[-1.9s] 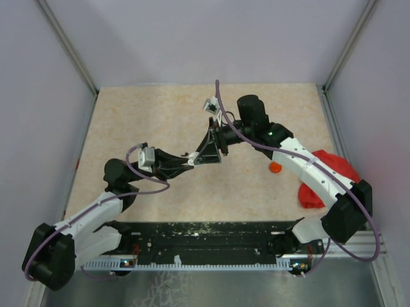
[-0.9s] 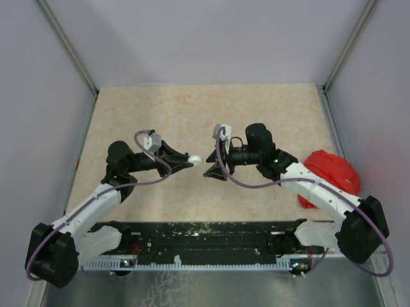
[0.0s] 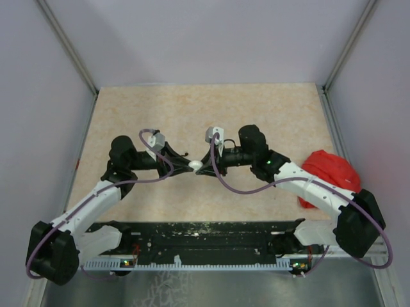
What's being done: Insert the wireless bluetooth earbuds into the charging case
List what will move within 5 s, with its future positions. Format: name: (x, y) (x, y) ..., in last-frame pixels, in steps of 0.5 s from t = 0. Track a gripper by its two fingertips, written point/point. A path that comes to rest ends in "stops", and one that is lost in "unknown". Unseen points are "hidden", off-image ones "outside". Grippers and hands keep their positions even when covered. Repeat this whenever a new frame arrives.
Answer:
white charging case: (195, 166) (213, 158) (233, 153) (254, 155) (261, 156) stops
black charging case: hidden hidden hidden (260, 141) (260, 141) (260, 141) (260, 141) (259, 141) (255, 142) (235, 136) (221, 128)
robot's left gripper: (193, 165)/(193, 167) (185, 152)/(189, 162) (153, 138)/(169, 145) (142, 138)/(160, 142) (138, 137)/(157, 139) (139, 137)/(158, 140) (143, 138)/(161, 140) (149, 140)/(166, 143) (161, 141)/(175, 146) (177, 145)/(187, 149) (193, 139)/(203, 142)
robot's right gripper: (196, 171)/(196, 167) (200, 165)/(201, 161) (231, 157)/(234, 156) (254, 160)/(257, 162) (257, 156)/(261, 160) (263, 154)/(273, 160) (257, 141)/(270, 144) (254, 142)/(266, 144) (250, 142)/(260, 143) (231, 135)/(241, 136) (217, 124)/(224, 127)

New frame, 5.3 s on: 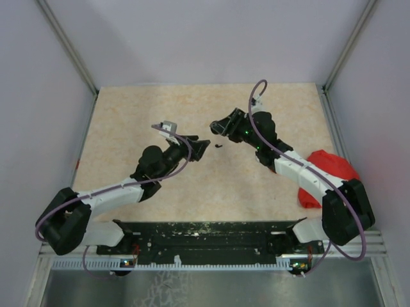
black charging case: (216, 127) (212, 127) (208, 128) (199, 135) (196, 144) (198, 152) (199, 156) (199, 157) (197, 151) (195, 146) (194, 145)
robot's left gripper: (199, 136)/(209, 140) (204, 130)/(214, 133) (209, 129)/(212, 130) (202, 136)/(205, 137) (195, 149)/(197, 152) (198, 156)/(199, 159) (199, 158)/(199, 162) (198, 159)/(199, 162) (195, 153)/(197, 157) (194, 143)/(196, 147) (196, 144)/(199, 147)
robot's right gripper: (212, 125)/(219, 129) (206, 127)/(213, 130) (205, 126)/(211, 129) (201, 131)/(211, 132) (204, 147)/(209, 135) (202, 155)/(204, 142) (201, 157)/(204, 146) (204, 153)/(208, 143) (203, 141)/(209, 134) (200, 140)/(208, 141) (196, 141)/(203, 143)

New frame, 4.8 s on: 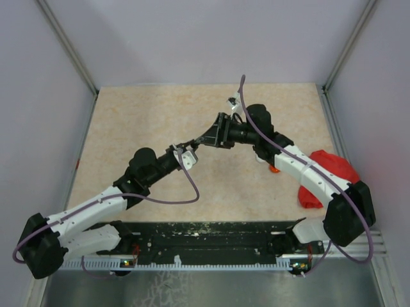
black charging case: (194, 144) (194, 146) (202, 155) (204, 158) (206, 160) (209, 160) (208, 153) (200, 156) (194, 158) stops
robot's left gripper: (196, 142)/(198, 146) (197, 144)/(199, 148) (201, 155)/(203, 159) (205, 161)/(206, 165) (206, 165)/(207, 170) (203, 161)/(205, 170) (188, 148)/(191, 159) (188, 150)/(190, 152) (191, 154)/(191, 154) stops
robot's right gripper: (197, 141)/(204, 143) (195, 140)/(202, 143) (206, 156)/(210, 147) (211, 168)/(210, 155) (209, 168)/(208, 162) (212, 159)/(212, 155) (212, 153)/(212, 149) (202, 159)/(202, 156) (197, 158)/(197, 155) stops

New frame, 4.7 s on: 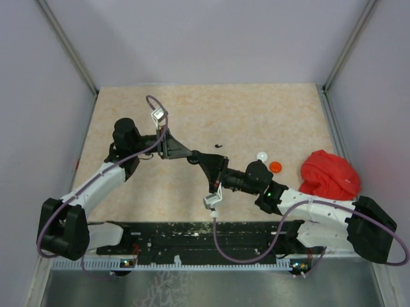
black charging case: (193, 157) (193, 155) (192, 153) (188, 147) (185, 142) (185, 140) (187, 141) (188, 144) (193, 155) (191, 159) (190, 161)
robot's left gripper: (193, 155)/(193, 154) (193, 156)/(193, 155) (188, 153)/(188, 152) (182, 144)/(182, 144) (179, 140)/(179, 141) (180, 138)/(180, 139) (183, 140)/(183, 141) (187, 148)/(188, 154) (189, 155)/(189, 162) (190, 159)/(190, 164) (189, 163)/(189, 167)
robot's right gripper: (196, 157)/(196, 155) (197, 156)/(197, 152) (198, 157)/(199, 151) (200, 153)/(205, 142) (197, 134)/(206, 121) (192, 144)/(194, 138) (189, 141)/(189, 140) (192, 142)/(192, 141) (194, 155)/(194, 153) (191, 159)/(191, 157) (191, 161)/(191, 159)

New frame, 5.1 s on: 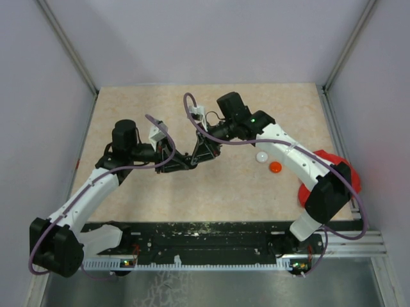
black charging case: (190, 162) (189, 161) (182, 157) (169, 148) (160, 142) (160, 142) (160, 142) (168, 141) (175, 142) (181, 145) (181, 147)
black earbud: hidden hidden hidden hidden hidden (218, 147) (219, 149) (213, 141) (200, 137) (187, 137) hidden
robot's left gripper: (189, 164)/(189, 167) (188, 168)/(187, 172) (182, 156)/(184, 159) (164, 144)/(167, 146) (159, 144)/(163, 146) (159, 144)/(163, 146) (160, 144)/(163, 146) (168, 143)/(171, 146) (176, 143)/(178, 146) (181, 147)/(183, 151) (182, 149)/(184, 153)
robot's right gripper: (191, 162)/(191, 160) (191, 158)/(192, 153) (198, 147)/(204, 139) (211, 148)/(219, 144) (212, 144)/(218, 142) (214, 148)/(219, 146) (216, 148)/(219, 146) (211, 139)/(213, 138) (198, 133)/(200, 132) (186, 136)/(187, 135) (178, 146)/(178, 144)

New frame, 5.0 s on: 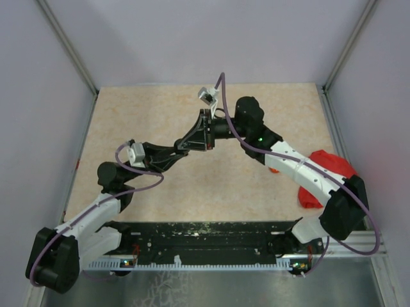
black charging case: (181, 147) (180, 148) (179, 150) (179, 151) (179, 152) (179, 151) (178, 149) (173, 144) (155, 129) (145, 130) (145, 130)
robot's left gripper: (182, 149)/(184, 153) (182, 150)/(183, 154) (181, 151)/(182, 155) (180, 152)/(182, 156) (180, 153)/(182, 158) (181, 156)/(182, 160) (181, 153)/(182, 157) (176, 148)/(178, 152) (154, 132)/(158, 133) (145, 133)/(149, 134) (145, 133)/(149, 134)
robot's right gripper: (178, 146)/(178, 144) (175, 149)/(176, 147) (175, 150)/(176, 148) (176, 150)/(176, 149) (176, 153)/(177, 150) (176, 155)/(176, 152) (178, 153)/(179, 147) (182, 146)/(187, 137) (189, 149)/(197, 142) (189, 155)/(197, 151) (184, 153)/(191, 149)

